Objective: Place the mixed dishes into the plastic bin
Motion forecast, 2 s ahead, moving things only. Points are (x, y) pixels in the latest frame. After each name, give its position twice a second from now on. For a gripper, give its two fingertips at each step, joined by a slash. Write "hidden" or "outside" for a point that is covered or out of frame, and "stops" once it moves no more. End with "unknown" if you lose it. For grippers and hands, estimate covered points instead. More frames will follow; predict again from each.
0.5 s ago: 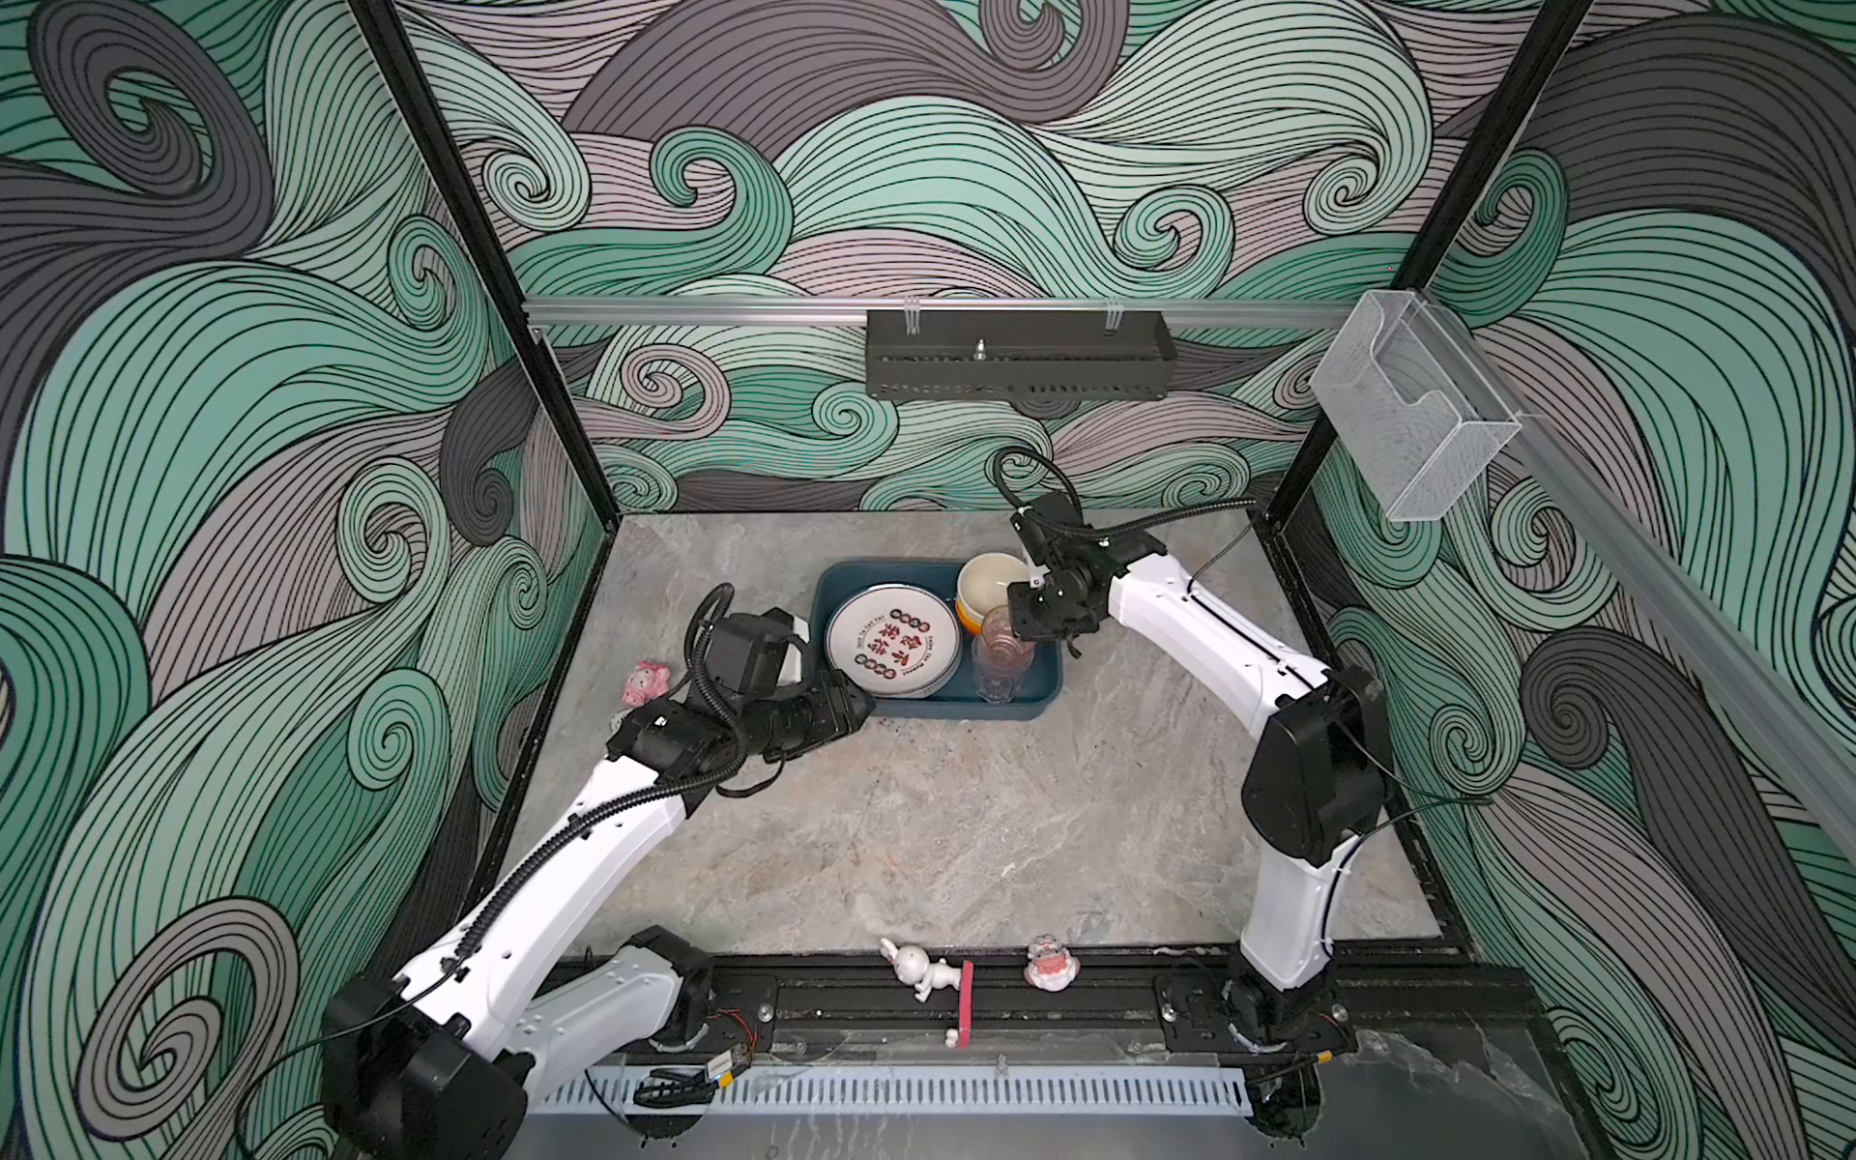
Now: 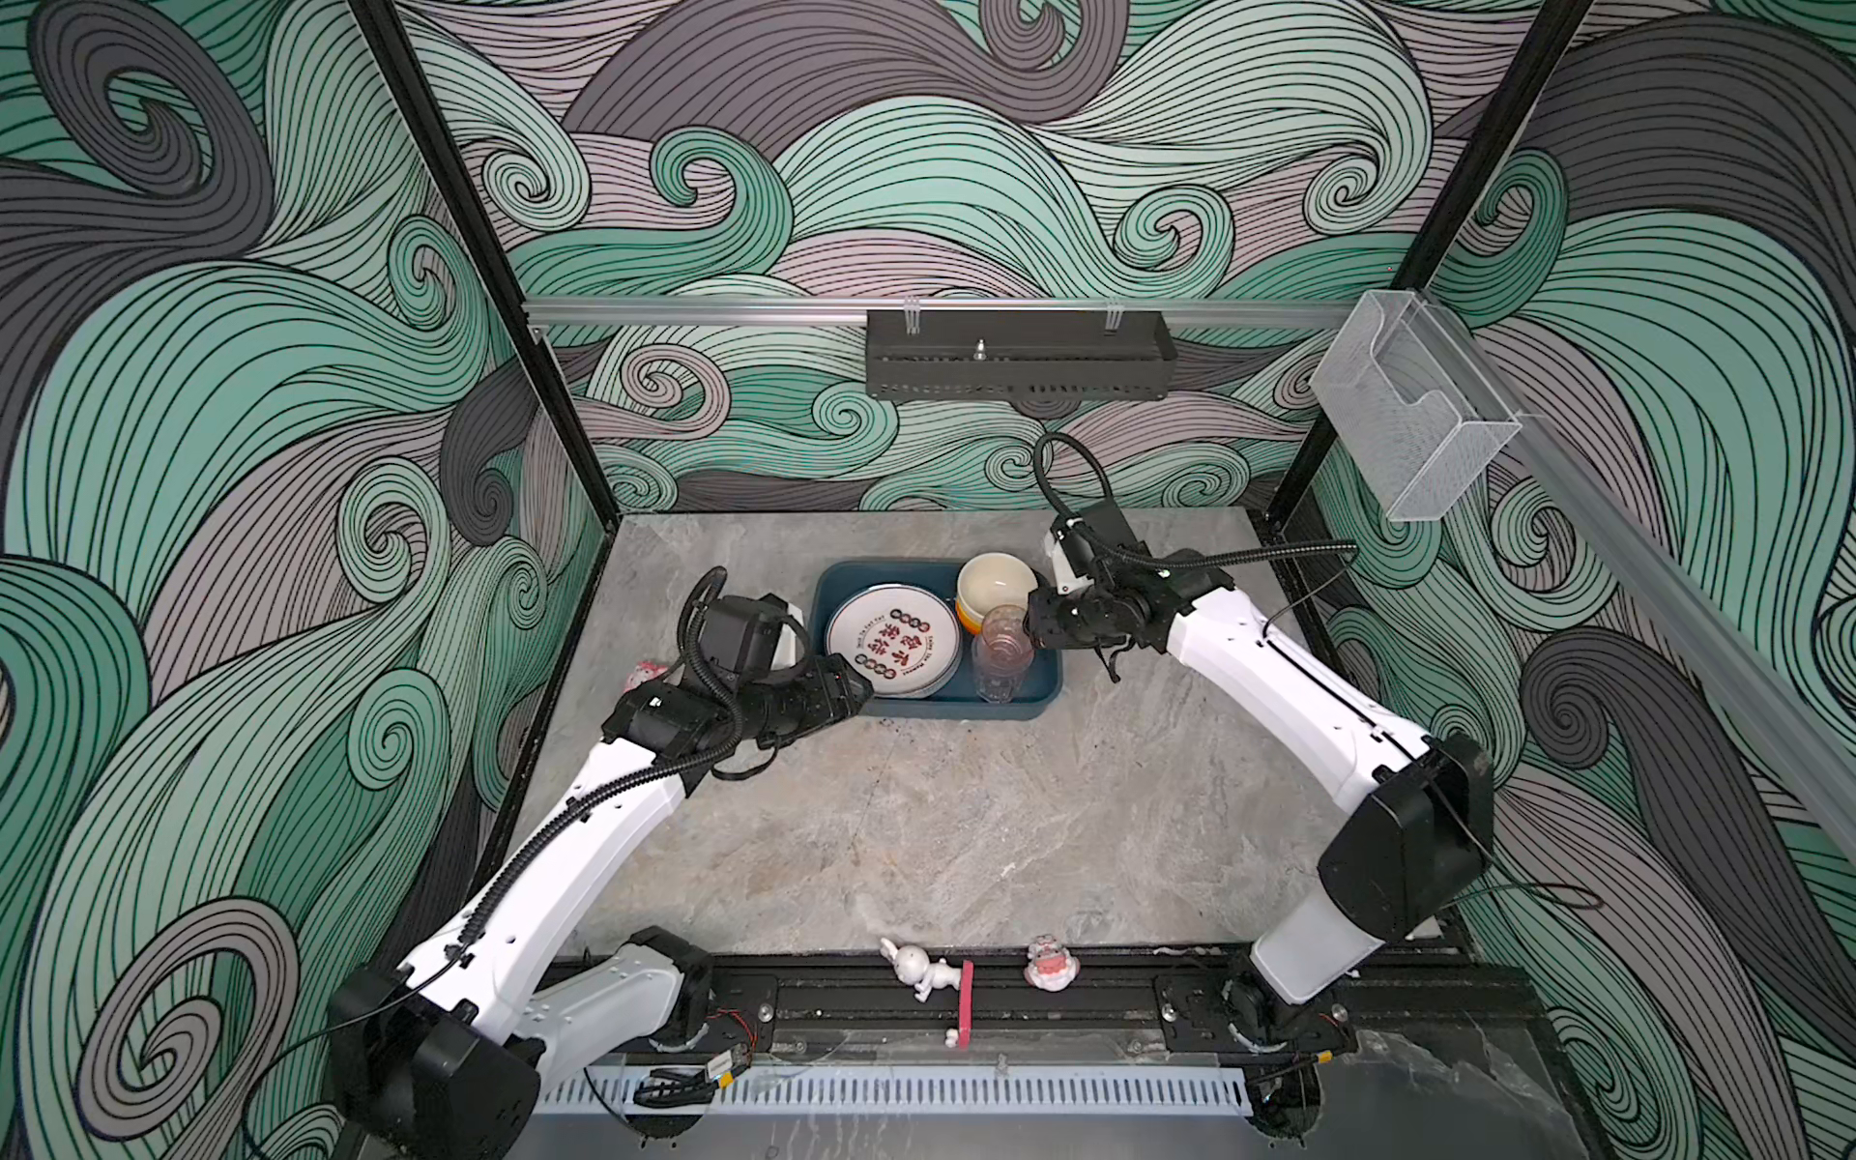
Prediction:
robot's left gripper: (826, 708)/(870, 687) (791, 706)/(856, 678) (694, 719)/(768, 686) (635, 706)/(712, 683) (636, 702)/(705, 679)
robot's right gripper: (1026, 628)/(1059, 627) (1034, 670)/(1084, 667) (1097, 662)/(1174, 668) (1223, 680)/(1306, 709) (1200, 694)/(1277, 714)

